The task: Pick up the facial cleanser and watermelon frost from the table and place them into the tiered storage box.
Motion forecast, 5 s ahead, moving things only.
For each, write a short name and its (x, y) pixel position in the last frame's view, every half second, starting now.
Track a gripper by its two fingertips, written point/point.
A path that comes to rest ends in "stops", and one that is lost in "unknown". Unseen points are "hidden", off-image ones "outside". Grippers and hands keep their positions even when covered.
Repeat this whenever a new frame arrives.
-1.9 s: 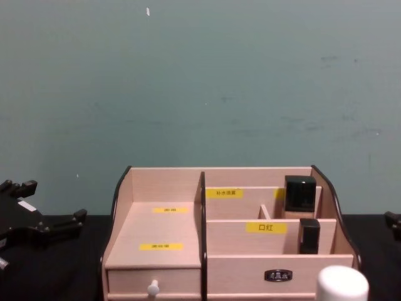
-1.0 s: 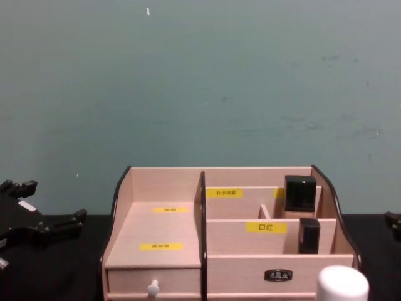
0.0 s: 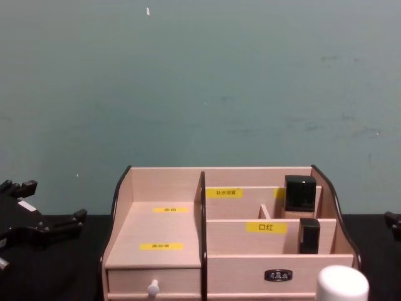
white spray bottle: (342, 286) (342, 286) (342, 286) (342, 286) (342, 286) (342, 286) (342, 286) (342, 286) (342, 286) (339, 280) (327, 238)
robot's right gripper: (392, 217)/outside outside outside (393, 187)/outside (380, 241)/(397, 199) (361, 293)/(376, 248) outside/(350, 284) outside outside outside (298, 271)/(312, 241)

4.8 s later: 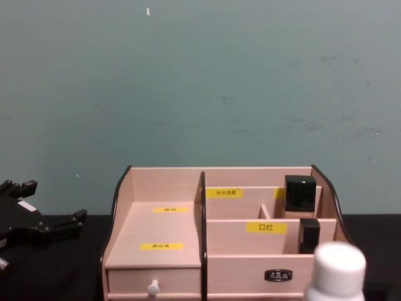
white spray bottle: (336, 276) (313, 181) (283, 122) (253, 129) (243, 153) (243, 167) (243, 182) (239, 192) stops
robot's right gripper: outside/(323, 294) (281, 165)/(299, 146) (268, 103)/(289, 91) (230, 126)/(250, 115) (228, 142)/(247, 130) (227, 161)/(246, 149) (228, 174)/(247, 161) (224, 172)/(254, 153) (229, 110)/(259, 86) (273, 224)/(285, 184) outside/(295, 287)

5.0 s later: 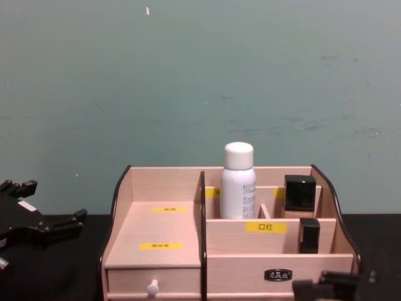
robot's right gripper: outside/(295, 287) outside/(272, 298) outside/(275, 295) outside/(268, 299) outside/(263, 297) outside outside outside outside outside outside

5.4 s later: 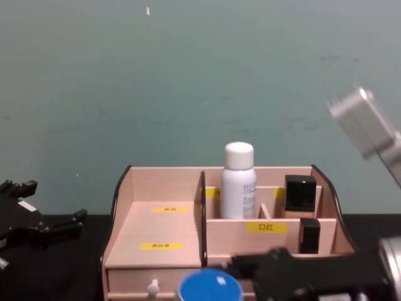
clear jar with blue lid: (209, 291) (166, 242) (165, 211) (156, 207) (158, 213) (154, 223) stops
robot's right gripper: outside/(209, 281) (144, 232)/(170, 200) (147, 203)/(177, 177) (135, 201)/(164, 177) (139, 207)/(168, 183) (135, 217)/(164, 193) (133, 222)/(161, 198) (135, 218)/(174, 185) (140, 188)/(179, 156) (221, 124)/(263, 96) (380, 124)/outside

